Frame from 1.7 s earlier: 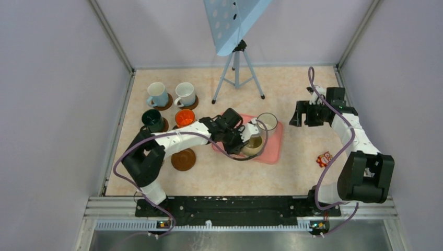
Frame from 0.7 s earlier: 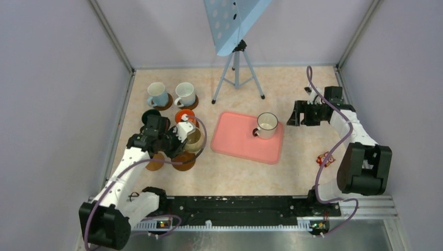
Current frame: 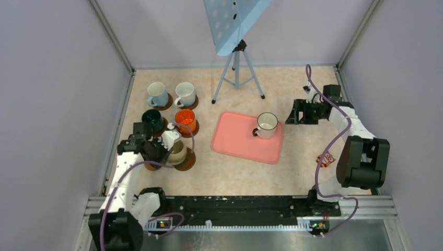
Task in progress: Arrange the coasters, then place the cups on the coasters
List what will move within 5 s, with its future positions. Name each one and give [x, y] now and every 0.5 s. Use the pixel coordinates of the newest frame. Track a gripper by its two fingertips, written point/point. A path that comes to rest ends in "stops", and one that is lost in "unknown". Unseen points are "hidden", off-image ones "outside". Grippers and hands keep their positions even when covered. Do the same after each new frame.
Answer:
beige mug: [175, 152] [153, 145] [151, 150] [152, 154] [153, 157] [151, 157] [149, 156] [148, 157] hidden [148, 157] [148, 157]
robot's left gripper: [163, 162]/[165, 164] [142, 155]/[145, 157] [139, 161]/[141, 163] [140, 165]/[142, 167] [138, 165]/[141, 169] [134, 164]/[143, 175] [122, 148]/[134, 164] [154, 112]/[164, 128] [224, 119]/[229, 136] [253, 124]/[258, 136] [256, 130]/[259, 137]
robot's right gripper: [286, 122]/[299, 122] [287, 122]/[299, 122] [287, 123]/[300, 122] [287, 122]/[300, 122] [287, 122]/[300, 122] [287, 122]/[300, 122] [286, 123]/[299, 123] [286, 120]/[298, 120] [289, 118]/[302, 118] [298, 116]/[312, 116] [299, 116]/[312, 117]

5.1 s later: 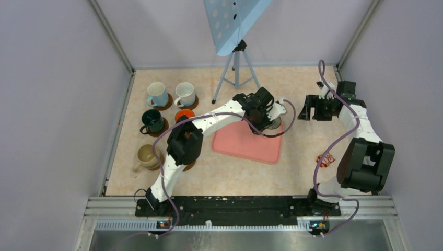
white mug with black rim: [271, 125] [271, 125] [251, 131] [239, 135] [236, 136] [235, 136] [230, 128] [214, 131] [194, 142] [186, 150] [183, 154]
robot's left gripper: [257, 128]/[260, 134] [258, 129]/[258, 131] [240, 135]/[241, 137] [227, 136]/[228, 138] [222, 138]/[224, 142] [222, 139]/[224, 144] [219, 140]/[220, 141] [202, 136]/[203, 137] [180, 152]/[180, 153] [172, 160]/[173, 162] [168, 162]/[169, 164]

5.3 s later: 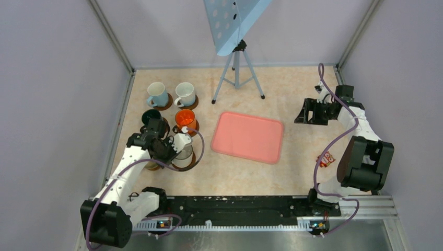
pink tray: [247, 137] [247, 137] [247, 137] [247, 137] [247, 137] [247, 137] [247, 138] [245, 142] [245, 138] [241, 138] [235, 136]
robot's left gripper: [168, 162]/[169, 164] [167, 161]/[170, 166] [168, 164]/[171, 169] [165, 152]/[174, 165] [170, 118]/[183, 133] [170, 113]/[186, 124] [163, 117]/[181, 127] [163, 116]/[181, 125] [163, 116]/[181, 124] [160, 119]/[178, 124] [160, 119]/[178, 124]
robot's right gripper: [295, 121]/[308, 122] [295, 121]/[308, 122] [295, 121]/[308, 123] [295, 122]/[307, 123] [282, 128]/[294, 122] [261, 121]/[267, 112] [261, 121]/[262, 119] [268, 136]/[269, 136] [270, 142]/[271, 142] [264, 147]/[265, 147] [257, 144]/[258, 144]

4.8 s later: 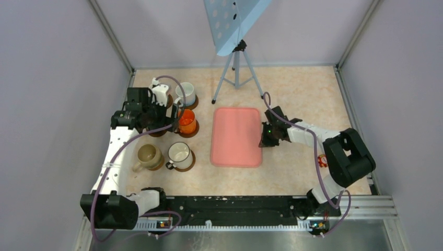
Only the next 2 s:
robot's left gripper: [160, 119]/[178, 125] [161, 120]/[179, 124] [162, 107]/[180, 111] [143, 82]/[160, 82] [139, 92]/[157, 91]
robot's right gripper: [260, 145]/[260, 145] [255, 143]/[256, 143] [249, 133]/[263, 134] [296, 94]/[310, 96] [307, 100]/[320, 103]

